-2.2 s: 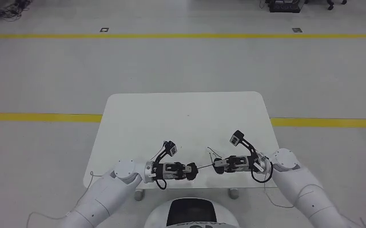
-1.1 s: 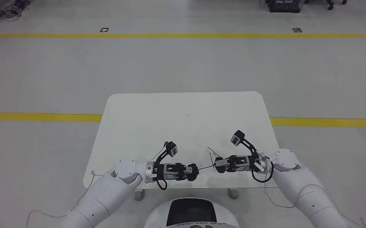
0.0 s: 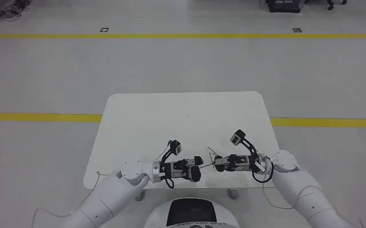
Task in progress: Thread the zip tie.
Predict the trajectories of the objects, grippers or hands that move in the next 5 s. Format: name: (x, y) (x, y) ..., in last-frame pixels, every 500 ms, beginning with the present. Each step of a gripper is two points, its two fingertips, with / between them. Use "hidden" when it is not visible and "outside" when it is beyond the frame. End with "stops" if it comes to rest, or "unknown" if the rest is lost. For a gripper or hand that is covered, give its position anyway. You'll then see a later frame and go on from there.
robot's left gripper: (199, 175)/(200, 160) (202, 170)/(203, 155) (203, 168)/(204, 153) stops

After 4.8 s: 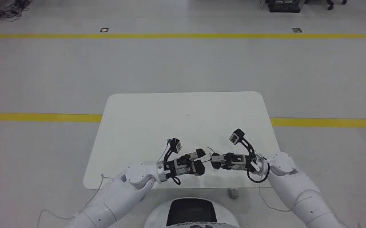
black zip tie: (202, 162) (202, 162) (202, 162) (201, 162) (200, 162) (200, 162) (199, 163) (197, 163) (195, 162) (187, 157) (183, 155)
robot's left gripper: (203, 168)/(202, 152) (203, 169)/(203, 153) (207, 163)/(207, 159) (207, 161)/(207, 161) (207, 161)/(207, 160) (207, 161)/(207, 160) (207, 161)/(207, 161) (206, 160)/(206, 160) (204, 159)/(204, 158) (193, 150)/(193, 150) (190, 149)/(190, 149)
robot's right gripper: (210, 160)/(210, 160) (210, 160)/(210, 160) (210, 160)/(209, 160) (209, 160)/(209, 161) (208, 162)/(208, 162) (208, 163)/(208, 163) (207, 163)/(207, 163) (211, 157)/(208, 163) (220, 148)/(213, 164) (220, 148)/(213, 164) (216, 144)/(216, 158)

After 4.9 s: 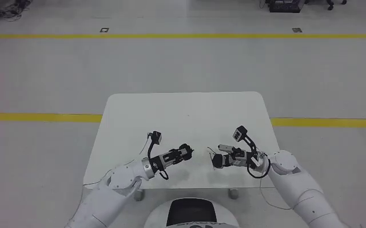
black zip tie: (184, 154) (182, 155) (181, 156) (181, 156) (181, 156) (181, 156) (181, 156) (172, 154) stops
robot's left gripper: (191, 149)/(191, 149) (189, 150)/(189, 150) (189, 151)/(189, 150) (189, 151)/(189, 150) (189, 151)/(189, 150) (189, 151)/(189, 150) (189, 150)/(189, 150) (179, 150)/(179, 149) stops
robot's right gripper: (219, 146)/(213, 162) (207, 151)/(226, 158) (206, 152)/(228, 156) (200, 157)/(226, 155) (201, 159)/(228, 152) (200, 157)/(226, 150) (197, 156)/(223, 147) (197, 156)/(223, 147) (197, 159)/(223, 150) (202, 160)/(223, 154) (206, 158)/(217, 155)

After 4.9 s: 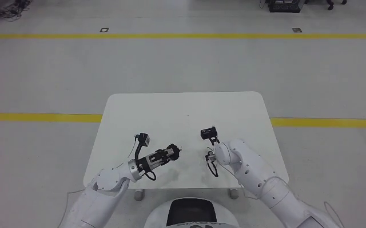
black zip tie: (172, 154) (172, 154) (172, 154) (172, 154) (172, 154) (172, 154) (172, 154) (172, 154) (174, 156) (176, 158) (178, 160)
black zip tie: (212, 162) (212, 162) (212, 162) (212, 162) (212, 161) (210, 159) (209, 153) (208, 148) (206, 145) (203, 144) (200, 142)
robot's left gripper: (178, 149)/(178, 149) (178, 149)/(178, 149) (178, 149)/(178, 149) (178, 149)/(178, 149) (178, 149)/(178, 149) (178, 149)/(178, 149) (178, 149)/(178, 149) (178, 149)/(178, 149) (178, 149)/(178, 149) (180, 152)/(180, 151) (185, 153)/(185, 153)
robot's right gripper: (206, 158)/(218, 155) (207, 158)/(215, 156) (207, 159)/(214, 157) (208, 159)/(213, 158) (210, 158)/(211, 158) (210, 157)/(210, 157) (211, 153)/(211, 153) (208, 145)/(209, 145) (205, 143)/(205, 143) (203, 139)/(203, 139) (201, 138)/(201, 138)

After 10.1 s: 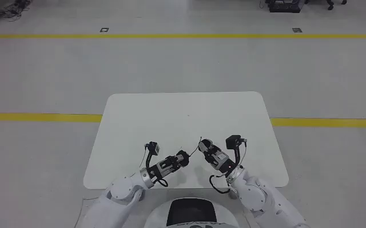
black zip tie: (197, 147) (196, 147) (193, 148) (193, 148) (193, 149) (192, 149) (192, 150) (190, 151) (191, 149) (196, 150) (190, 147)
robot's right gripper: (199, 143)/(199, 142) (197, 143)/(197, 143) (194, 144)/(194, 144) (193, 145)/(193, 145) (194, 145)/(194, 145) (193, 146)/(193, 146) (192, 146)/(193, 146) (190, 149)/(190, 149) (191, 147)/(192, 147) (192, 152)/(206, 144) (193, 152)/(205, 143)

